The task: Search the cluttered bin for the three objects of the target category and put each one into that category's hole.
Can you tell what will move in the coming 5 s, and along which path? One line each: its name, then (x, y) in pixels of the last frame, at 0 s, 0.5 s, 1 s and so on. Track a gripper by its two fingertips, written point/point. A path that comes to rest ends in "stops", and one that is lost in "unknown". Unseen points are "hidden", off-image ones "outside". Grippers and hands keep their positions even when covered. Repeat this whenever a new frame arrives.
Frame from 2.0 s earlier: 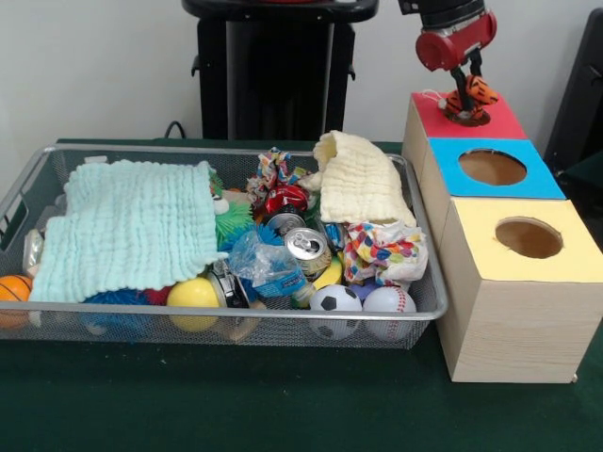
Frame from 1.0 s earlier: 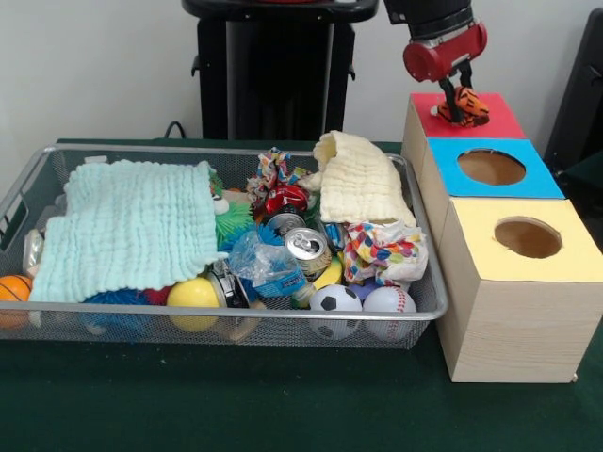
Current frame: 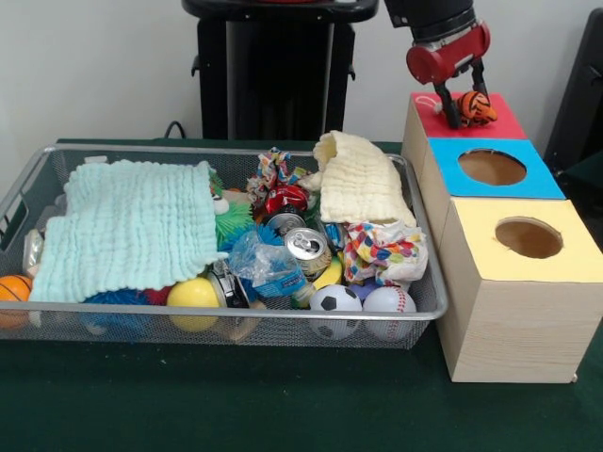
gripper: (478, 109)/(459, 123) (483, 105)/(466, 118) (485, 101)/(469, 112) (480, 102)/(464, 112) (477, 104)/(460, 111) (471, 103)/(452, 110) (463, 101)/(440, 109) (476, 106)/(452, 116) (487, 114)/(463, 126) (476, 98)/(453, 110) (474, 89)/(453, 101)

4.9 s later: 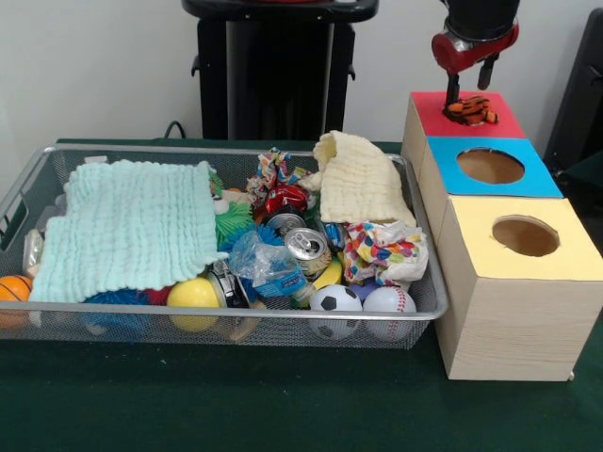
gripper: (474, 89)/(453, 101) (453, 77)/(434, 88) (439, 75)/(419, 84) (404, 78)/(384, 85) (368, 82)/(344, 88) (306, 100)/(276, 103) (239, 120)/(205, 123) (217, 152)/(183, 156) (239, 167)/(204, 174) (213, 178)/(176, 184) (184, 203)/(146, 208)

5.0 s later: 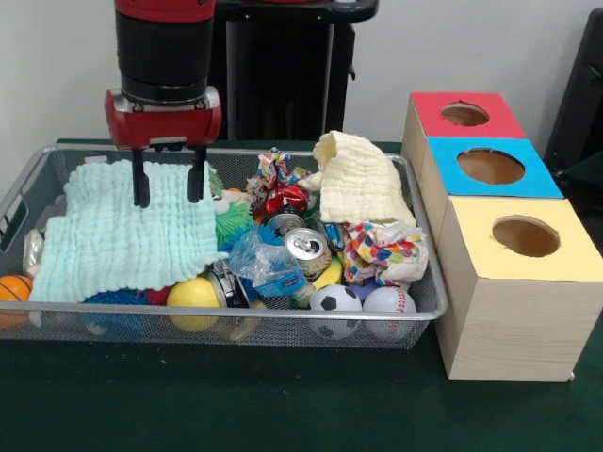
mint green cloth: (131, 229) (131, 229) (131, 229) (127, 229) (123, 229) (123, 229) (123, 228) (126, 222) (129, 208) (149, 206) (172, 199)
red spiky rubber toy: (158, 290) (158, 290) (158, 290) (158, 290) (156, 288) (157, 287) (159, 285) (157, 255) (155, 213) (196, 198) (233, 189)
gripper: (186, 197)/(148, 201) (185, 222)/(149, 229) (176, 242)/(141, 249) (157, 262)/(122, 267) (144, 276)/(109, 282) (131, 276)/(128, 277) (132, 276)/(132, 276) (145, 248)/(145, 248) (127, 195)/(127, 195) (169, 183)/(169, 183) (214, 173)/(214, 173)

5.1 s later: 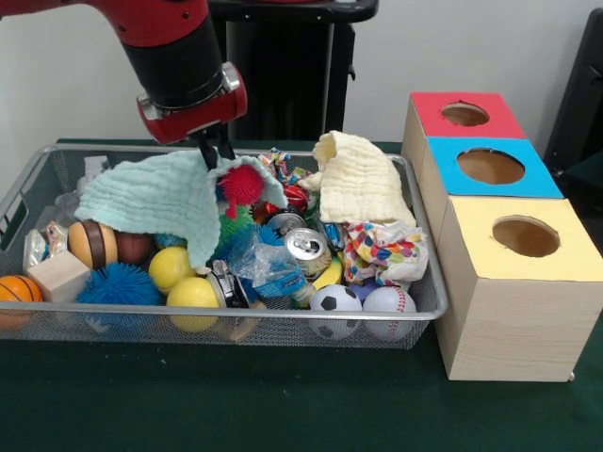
mint green cloth: (176, 198) (204, 197) (264, 202) (262, 201) (255, 201) (255, 201) (260, 208) stops
red spiky rubber toy: (240, 186) (287, 193) (358, 197) (351, 196) (335, 197) (334, 200) (345, 245) stops
gripper: (224, 170)/(224, 170) (260, 175)/(260, 175) (330, 182)/(330, 182) (327, 181)/(327, 181) (307, 183)/(307, 183) (309, 184)/(309, 184) (329, 177)/(303, 192) (317, 175)/(290, 189) (268, 182)/(237, 194) (186, 194)/(151, 203) (162, 202)/(126, 210)

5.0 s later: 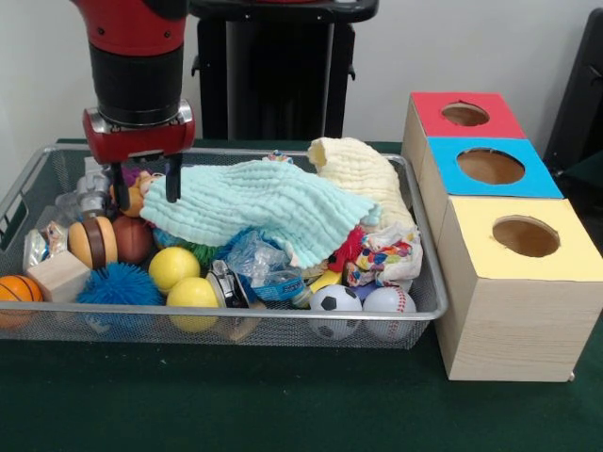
tan monkey plush: (136, 193) (136, 193) (136, 193) (136, 193) (136, 193) (136, 193) (136, 193) (136, 193) (136, 193) (133, 185) (130, 182)
gripper: (162, 203)/(126, 210) (159, 193)/(124, 201) (143, 171)/(107, 178) (152, 182)/(117, 190) (182, 225)/(150, 235) (177, 227)/(144, 237) (130, 200)/(94, 207) (123, 203)/(87, 209) (129, 207)/(95, 215) (114, 182)/(80, 188) (103, 174)/(70, 180)

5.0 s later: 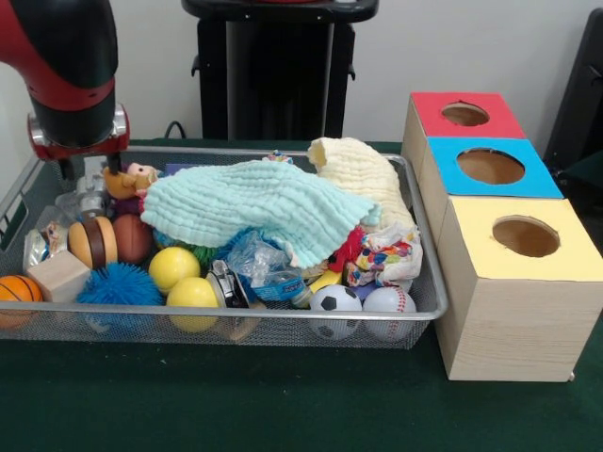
tan monkey plush: (129, 182) (124, 184) (121, 193) (117, 198) (109, 203) (108, 203) (108, 203) (109, 205) (111, 208) stops
gripper: (102, 174)/(69, 180) (97, 173)/(65, 179) (100, 181)/(67, 187) (107, 182)/(74, 188) (118, 187)/(84, 193) (132, 183)/(99, 190) (136, 176)/(104, 184) (133, 186)/(101, 193) (129, 200)/(98, 208) (124, 207)/(93, 215) (110, 212)/(105, 213)

